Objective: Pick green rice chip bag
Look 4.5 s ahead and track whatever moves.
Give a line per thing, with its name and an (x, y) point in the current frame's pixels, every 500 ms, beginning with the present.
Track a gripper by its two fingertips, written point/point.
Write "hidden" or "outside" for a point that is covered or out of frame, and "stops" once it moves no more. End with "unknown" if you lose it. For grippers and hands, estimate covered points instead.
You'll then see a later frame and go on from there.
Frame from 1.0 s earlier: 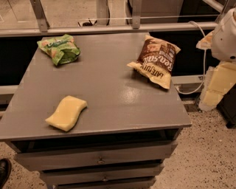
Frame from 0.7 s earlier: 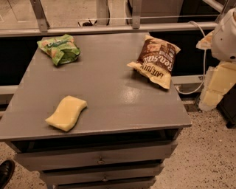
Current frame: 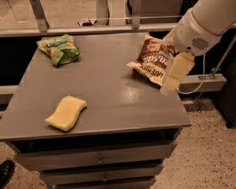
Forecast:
robot gripper: (166, 93)/(163, 89) (135, 79)/(134, 74) (119, 70)/(119, 65) (93, 65)/(92, 61) (67, 60)/(66, 56) (49, 63)/(49, 59) (41, 68)/(41, 64) (48, 68)/(48, 62) (58, 65)/(56, 58) (59, 62)/(58, 56)

